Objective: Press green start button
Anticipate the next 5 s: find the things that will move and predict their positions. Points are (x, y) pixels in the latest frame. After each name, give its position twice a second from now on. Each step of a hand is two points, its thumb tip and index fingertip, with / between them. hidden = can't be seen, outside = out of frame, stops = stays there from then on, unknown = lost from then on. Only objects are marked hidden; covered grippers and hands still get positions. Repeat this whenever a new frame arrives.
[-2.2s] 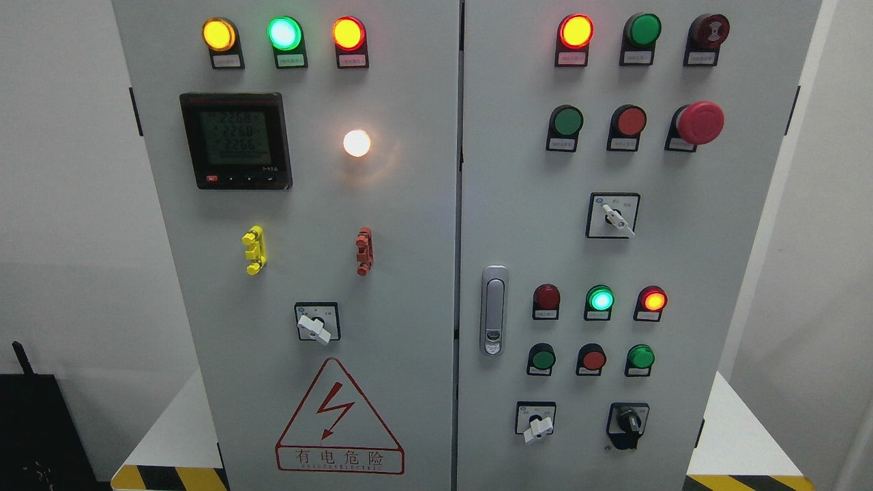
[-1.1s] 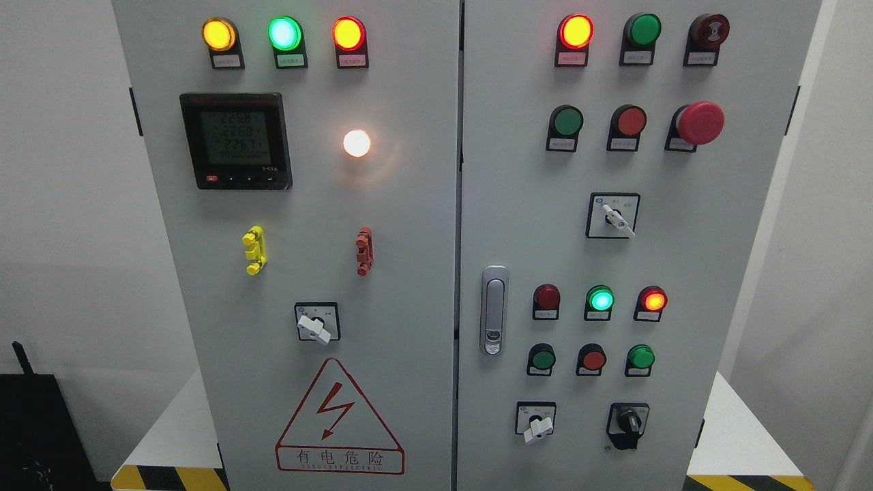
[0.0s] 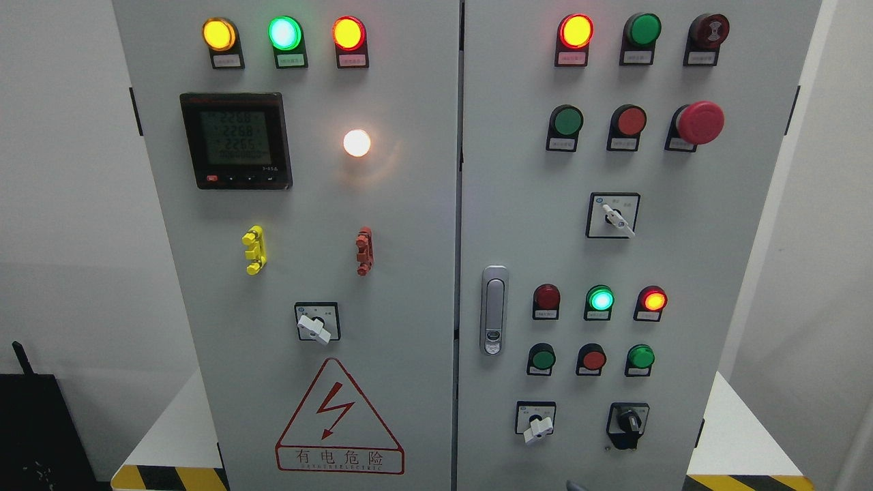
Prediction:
robot hand: (559, 490)/(569, 484) (557, 490)/(568, 459) (555, 490)/(570, 436) (551, 490)/(571, 416) (546, 487)/(568, 405) (541, 471)/(563, 390) (535, 450)/(555, 375) (533, 433)/(545, 366) (533, 427)/(541, 360) stops

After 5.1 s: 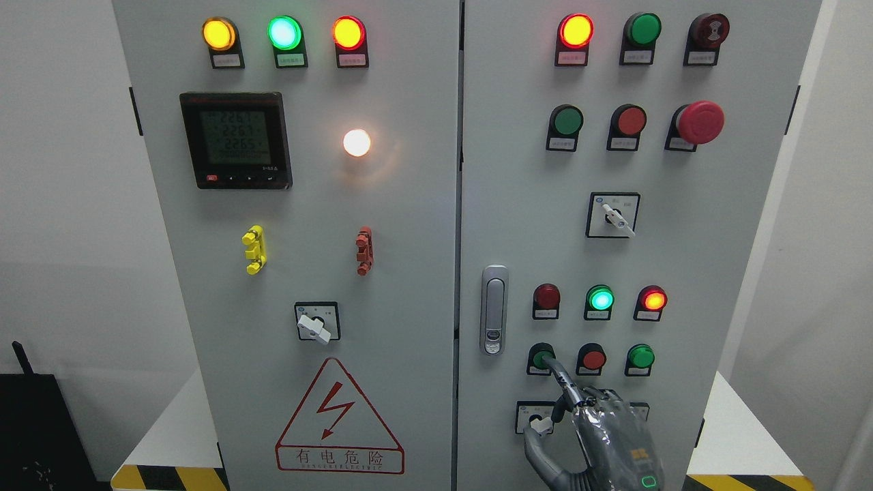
robot hand: (532, 427)/(544, 357) (531, 427)/(545, 358) (531, 427)/(545, 358) (531, 426)/(545, 358) (531, 426)/(544, 357) (531, 427)/(542, 360) (532, 432)/(541, 369) (539, 443)/(550, 382) (552, 457)/(565, 394) (567, 475)/(567, 409) (574, 488)/(564, 428)

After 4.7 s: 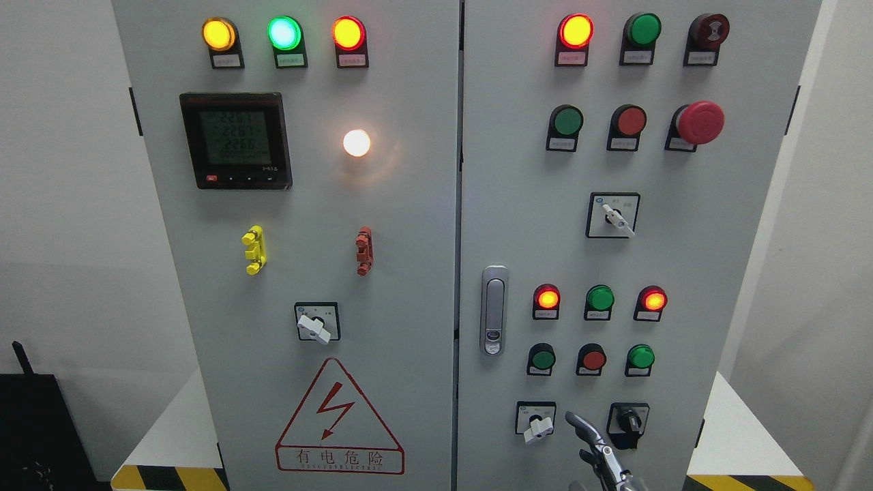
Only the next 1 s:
robot hand: (573, 483)/(567, 415) (574, 490)/(562, 436) (577, 490)/(565, 438)

